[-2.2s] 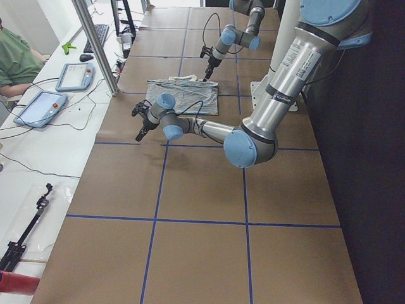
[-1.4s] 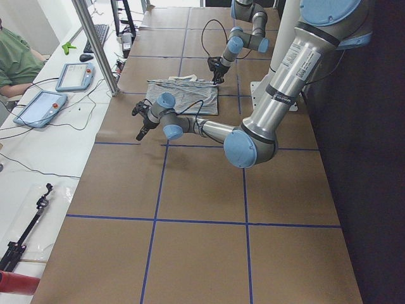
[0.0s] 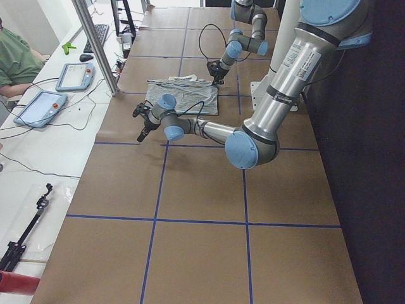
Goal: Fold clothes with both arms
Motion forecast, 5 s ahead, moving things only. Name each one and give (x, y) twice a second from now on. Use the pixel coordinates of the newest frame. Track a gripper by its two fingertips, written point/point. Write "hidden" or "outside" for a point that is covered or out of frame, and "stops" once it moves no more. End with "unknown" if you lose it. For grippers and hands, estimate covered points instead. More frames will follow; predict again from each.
robot's left gripper: (139, 141)/(147, 130) (139, 140)/(147, 130) (140, 140)/(148, 129) (147, 131)/(154, 119) (181, 118)/(184, 105) (211, 115)/(210, 102) (220, 113)/(218, 105) (220, 111)/(218, 105) (219, 108)/(219, 107) stops
robot's right gripper: (214, 84)/(214, 84) (215, 78)/(215, 78) (216, 77)/(215, 75) (216, 76)/(212, 67) (215, 73)/(213, 67) (214, 72)/(213, 67) (214, 72)/(213, 67) (213, 72)/(213, 66) (213, 72)/(213, 67) (213, 73)/(213, 67) (212, 78)/(216, 74)

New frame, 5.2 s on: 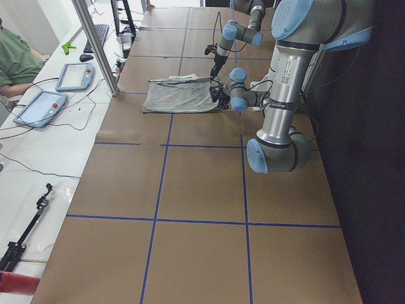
striped shirt: (183, 94) (183, 94) (183, 94) (183, 94) (183, 94) (183, 94) (183, 94) (184, 94) (192, 93) (200, 92) (204, 92)
robot's left gripper: (219, 107)/(219, 107) (219, 107)/(219, 106) (219, 107)/(219, 106) (219, 107)/(219, 106) (219, 107)/(219, 106) (219, 107)/(219, 106) (219, 107)/(219, 106) (219, 106)/(219, 106) (224, 93)/(224, 93) (235, 77)/(235, 77) (222, 81)/(222, 81)
robot's right gripper: (212, 81)/(216, 77) (213, 84)/(217, 80) (214, 85)/(218, 80) (213, 86)/(216, 81) (211, 86)/(215, 81) (211, 87)/(214, 82) (212, 86)/(213, 84) (212, 85)/(212, 85) (214, 76)/(215, 75) (225, 60)/(225, 60) (212, 66)/(212, 66)

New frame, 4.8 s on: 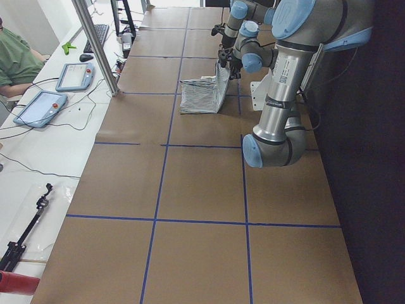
striped shirt: (205, 91) (202, 93) (199, 95) (198, 95) (198, 96) stops
robot's left gripper: (230, 80)/(230, 79) (209, 86)/(209, 85) (193, 95)/(193, 95) (187, 103)/(187, 102) (185, 104)/(186, 100) (180, 106)/(183, 94) (180, 106)/(183, 94) (180, 106)/(183, 94) (181, 108)/(184, 96) (188, 109)/(189, 98) (186, 112)/(188, 102)
robot's right gripper: (220, 64)/(220, 63) (201, 69)/(202, 69) (191, 78)/(192, 77) (187, 82)/(187, 81) (185, 83)/(187, 81) (188, 88)/(192, 80) (192, 92)/(195, 82) (180, 87)/(183, 77) (163, 73)/(167, 64) (162, 68)/(165, 59) (162, 68)/(166, 59)

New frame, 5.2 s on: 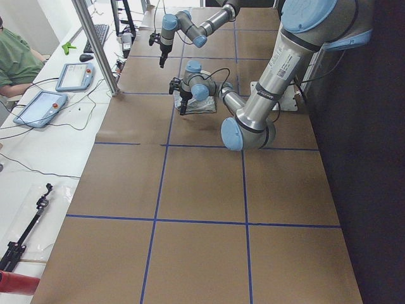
robot's left gripper: (182, 115)/(183, 105) (162, 122)/(166, 112) (154, 120)/(160, 110) (154, 120)/(159, 109) (154, 119)/(160, 108) (154, 118)/(160, 108) (156, 115)/(162, 104) (155, 116)/(165, 105) (138, 148)/(153, 138) (147, 199)/(161, 183) (160, 221)/(170, 200)
robot's right gripper: (163, 68)/(167, 59) (168, 74)/(172, 65) (177, 82)/(180, 74) (182, 83)/(183, 81) (181, 81)/(182, 81) (177, 79)/(178, 78) (173, 76)/(175, 69) (177, 50)/(177, 42) (188, 21)/(185, 15) (203, 10)/(201, 4) (208, 12)/(207, 6)

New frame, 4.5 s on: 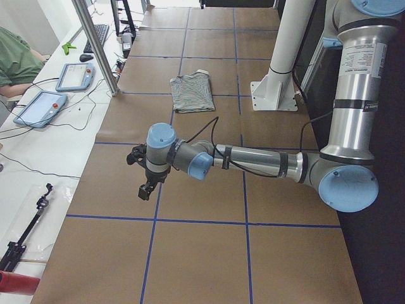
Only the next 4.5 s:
robot's left gripper: (147, 200)/(161, 184) (161, 221)/(170, 200) (169, 225)/(177, 202) (169, 225)/(178, 202) (172, 227)/(181, 205) (174, 230)/(183, 207) (178, 232)/(186, 209) stops

